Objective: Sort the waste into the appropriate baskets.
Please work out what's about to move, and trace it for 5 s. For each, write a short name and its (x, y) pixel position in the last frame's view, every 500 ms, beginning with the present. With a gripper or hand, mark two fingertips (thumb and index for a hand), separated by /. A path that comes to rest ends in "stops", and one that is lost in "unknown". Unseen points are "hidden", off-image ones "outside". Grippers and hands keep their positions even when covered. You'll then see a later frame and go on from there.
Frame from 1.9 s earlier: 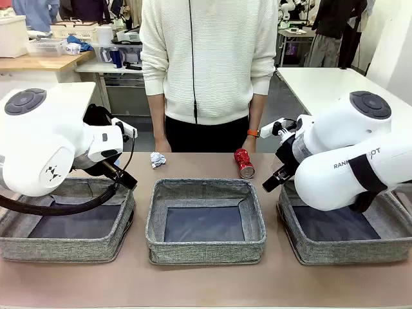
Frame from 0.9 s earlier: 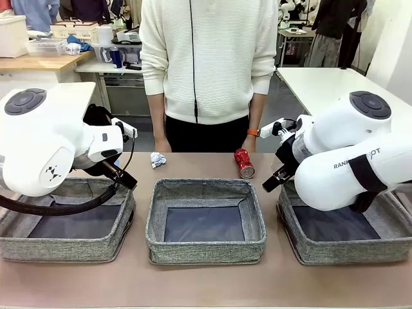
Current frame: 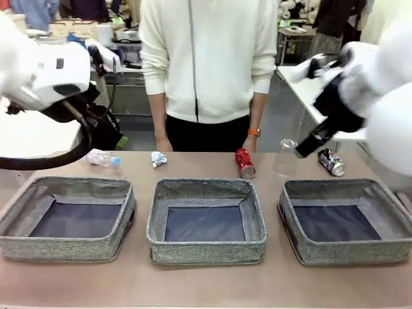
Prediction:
hand on the right: (244, 159)/(248, 167) (243, 159)/(247, 167) (241, 158)/(246, 167) (240, 158)/(245, 167) (241, 156)/(246, 165) (252, 133)/(261, 139) (252, 126)/(270, 136) (252, 122)/(275, 134) stops
robot's left gripper: (120, 142)/(97, 122) (106, 132)/(80, 110) (103, 135)/(99, 132) (29, 93)/(44, 121) (35, 100)/(40, 126) (28, 100)/(36, 127) stops
robot's right gripper: (322, 133)/(296, 152) (325, 137)/(300, 155) (305, 141)/(293, 131) (327, 119)/(341, 79) (353, 134)/(365, 97) (353, 136)/(363, 99) (353, 136)/(364, 99) (353, 136)/(364, 99) (339, 134)/(343, 108) (349, 143)/(369, 146) (346, 135)/(360, 144)

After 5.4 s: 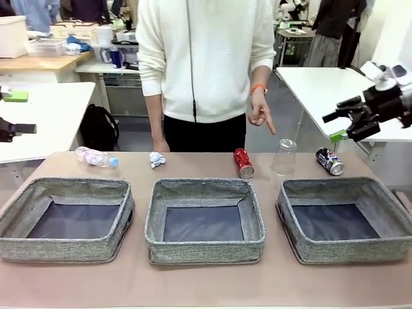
robot's right gripper: (324, 122)/(331, 138) (325, 127)/(330, 143) (317, 133)/(319, 147) (304, 143)/(306, 156) (291, 149)/(291, 161) (281, 151)/(282, 162) (279, 148)/(282, 156) (277, 149)/(280, 156) (276, 153)/(277, 156) (277, 155)/(278, 156) (280, 153)/(280, 153)

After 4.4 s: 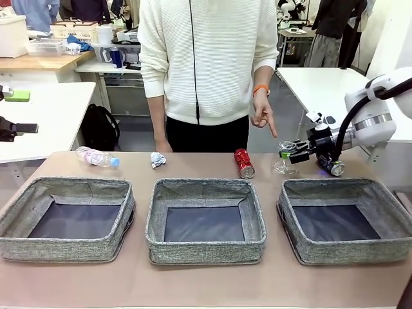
clear plastic cup: (285, 158) (288, 156) (312, 144) (342, 129) (316, 120) (275, 112) (235, 105) (227, 98) (225, 90) (209, 77) (195, 67)
hand on the left: (171, 159)/(164, 167) (170, 159)/(163, 167) (163, 158)/(157, 167) (156, 157)/(151, 166) (158, 158)/(153, 167) (163, 159)/(158, 167) (168, 159)/(163, 168) (176, 159)/(169, 168) (179, 158)/(172, 167) (174, 159)/(168, 167) (170, 159)/(164, 167)
hand on the right: (254, 124)/(276, 137) (253, 124)/(273, 138) (244, 136)/(258, 148) (233, 151)/(239, 160) (234, 155)/(238, 164) (238, 157)/(243, 166) (242, 159)/(247, 168) (249, 161)/(254, 169) (251, 161)/(256, 170) (247, 161)/(251, 169) (243, 160)/(248, 169)
robot's right gripper: (277, 154)/(277, 156) (279, 155)/(279, 155) (296, 124)/(296, 124) (334, 131)/(334, 131) (333, 126)/(332, 126) (308, 113)/(307, 113) (234, 101)/(233, 101) (221, 100)/(220, 101) (220, 98)/(218, 98) (203, 81)/(202, 81) (199, 78)/(197, 78)

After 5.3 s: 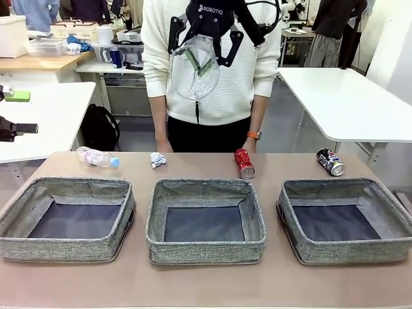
clear plastic cup: (195, 68) (195, 68) (195, 68) (195, 68) (195, 68) (197, 82) (201, 116) (205, 150) (205, 185) (207, 181) (209, 185)
hand on the right: (243, 160)/(248, 169) (244, 160)/(248, 169) (243, 159)/(248, 168) (229, 149)/(236, 161) (212, 137)/(221, 153) (204, 130)/(214, 148) (211, 129)/(218, 146) (218, 129)/(222, 145) (214, 131)/(220, 148) stops
robot's right gripper: (199, 79)/(197, 79) (199, 79)/(197, 79) (199, 79)/(197, 79) (199, 79)/(197, 79) (199, 79)/(197, 79) (199, 79)/(197, 79) (199, 80)/(197, 80) (203, 142)/(202, 142) (201, 185)/(200, 185) (209, 181)/(196, 179) (215, 182)/(195, 180)

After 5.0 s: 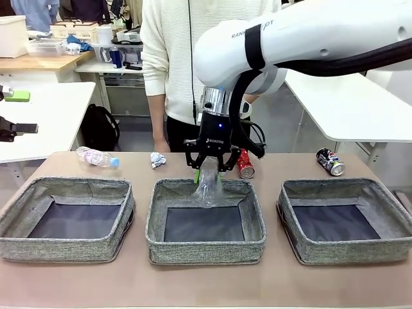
clear plastic cup: (209, 185) (204, 213) (202, 225) stops
hand on the left: (169, 158)/(163, 166) (168, 158)/(162, 166) (165, 158)/(159, 166) (159, 157)/(154, 166) (153, 157)/(148, 166) (153, 157)/(148, 166) (158, 156)/(153, 163) (166, 154)/(160, 160) (175, 152)/(167, 156) (178, 123)/(162, 136) (181, 120)/(164, 136)
hand on the right: (214, 131)/(220, 148) (216, 131)/(222, 148) (221, 137)/(226, 152) (227, 147)/(232, 159) (233, 156)/(238, 165) (234, 157)/(238, 166) (236, 158)/(241, 167) (239, 160)/(244, 168) stops
robot's right gripper: (215, 182)/(195, 180) (223, 180)/(190, 175) (223, 174)/(190, 168) (250, 148)/(231, 125) (296, 153)/(298, 116) (317, 154)/(321, 117) (315, 157)/(318, 120) stops

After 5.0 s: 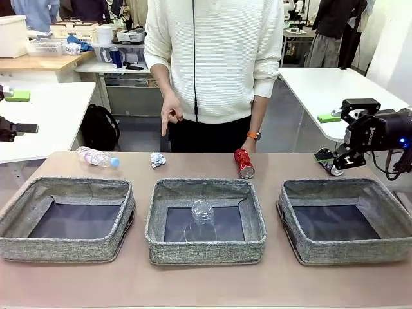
robot's left gripper: (29, 99)/(37, 127) (42, 101)/(42, 125) (105, 121)/(81, 121) (105, 120)/(79, 121) (119, 126)/(91, 126) (150, 138)/(123, 134) (163, 148)/(139, 147) (168, 149)/(146, 148) (167, 152)/(146, 151) (158, 155)/(155, 155) (157, 156)/(156, 156)

